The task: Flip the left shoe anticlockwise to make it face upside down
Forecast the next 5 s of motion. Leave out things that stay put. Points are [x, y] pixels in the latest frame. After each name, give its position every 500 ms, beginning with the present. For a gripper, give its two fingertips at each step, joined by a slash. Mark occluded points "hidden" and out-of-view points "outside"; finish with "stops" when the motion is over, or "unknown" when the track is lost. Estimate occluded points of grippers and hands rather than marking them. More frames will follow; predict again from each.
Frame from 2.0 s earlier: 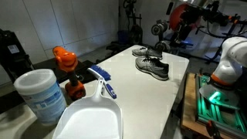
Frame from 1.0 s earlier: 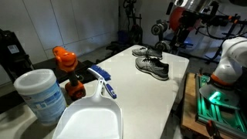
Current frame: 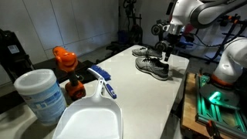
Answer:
gray running shoe: [152, 68] [153, 68] [153, 68] [154, 67] [157, 64] [162, 57] [161, 53] [159, 57] [157, 60] [156, 62] [155, 62]
gripper: [168, 56]/[166, 61] [166, 61]/[164, 65] [165, 61]/[162, 66] [164, 64]/[161, 68] [166, 62]/[165, 64] [172, 52]/[172, 54] [170, 47]/[169, 49] [164, 49]/[163, 51] [159, 51]/[159, 56] [154, 54]/[152, 65] [147, 60]/[144, 70]

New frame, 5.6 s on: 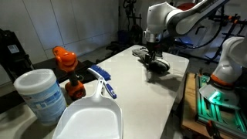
gripper: [153, 60]/[148, 67] [160, 58]/[155, 62] [161, 59]/[156, 61] [169, 59]/[164, 60] [168, 55]/[163, 55] [168, 60]/[164, 60] [166, 63]/[162, 61] [163, 63]/[160, 61] [160, 61]/[157, 59] [156, 61]/[153, 58] [152, 59]/[148, 56]

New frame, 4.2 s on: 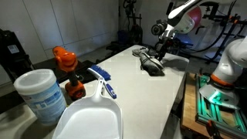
gray running shoe: [151, 64] [151, 64] [149, 64] [146, 63] [146, 63] [147, 62] [147, 62] [147, 61] [149, 59] [151, 55] [151, 53]
gripper: [159, 61]/[156, 59] [154, 60]/[151, 57] [151, 59]/[146, 55] [145, 58]/[140, 54] [144, 58]/[139, 57] [146, 58]/[141, 59] [145, 57]/[140, 60] [145, 57]/[141, 60] [146, 55]/[143, 58] [149, 49]/[148, 53] [149, 47]/[149, 51]

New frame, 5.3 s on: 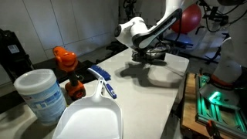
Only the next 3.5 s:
gripper: [146, 49]/[146, 54] [143, 51]/[143, 55] [143, 49]/[142, 57] [143, 47]/[141, 56] [145, 44]/[141, 53] [147, 40]/[143, 48] [153, 41]/[148, 46] [161, 40]/[156, 44]

